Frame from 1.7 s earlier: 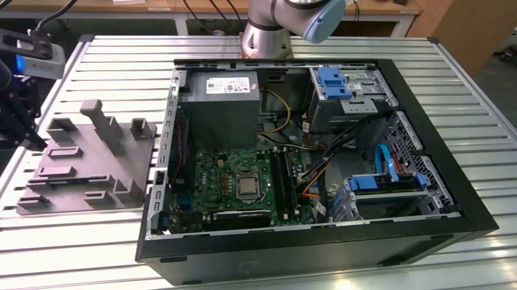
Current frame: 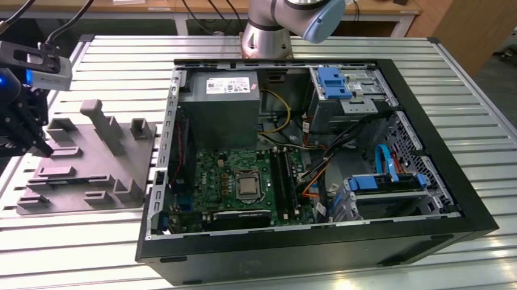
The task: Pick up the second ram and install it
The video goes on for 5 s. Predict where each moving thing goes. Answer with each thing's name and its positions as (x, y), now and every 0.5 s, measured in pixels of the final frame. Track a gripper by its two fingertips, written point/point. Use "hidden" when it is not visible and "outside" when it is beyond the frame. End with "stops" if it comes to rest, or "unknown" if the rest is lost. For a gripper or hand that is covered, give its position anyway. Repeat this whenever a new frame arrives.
gripper: (47, 165)/(47, 165) (48, 166)/(47, 166) (49, 167)/(48, 167) (50, 170)/(50, 170) (53, 172)/(53, 173) (56, 175)/(56, 175) (59, 177)/(59, 177) (61, 179)/(61, 179) stops

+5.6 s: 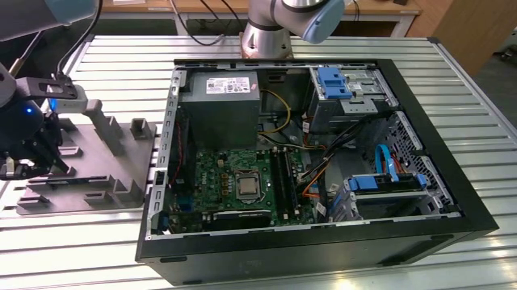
gripper: (64, 182)/(64, 182) (63, 183)/(63, 183) (65, 185)/(65, 185) (66, 185)/(66, 185) (66, 185)/(66, 186) (68, 180)/(64, 190) (69, 179)/(63, 192) (69, 180)/(64, 193) (70, 182)/(65, 195) stops

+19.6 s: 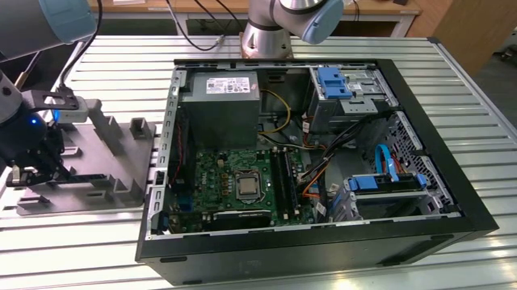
RAM stick: (67, 180) (67, 180) (65, 177) (60, 172) (55, 166) (49, 160) (42, 153) (35, 145) (26, 137) (17, 128) (11, 120)
gripper: (66, 187)/(66, 187) (66, 187)/(66, 187) (66, 186)/(65, 187) (60, 181)/(59, 182) (52, 175)/(52, 175) (43, 168)/(43, 168) (35, 160)/(34, 161) (25, 153)/(25, 153) (16, 145)/(16, 146) (5, 136)/(5, 137) outside

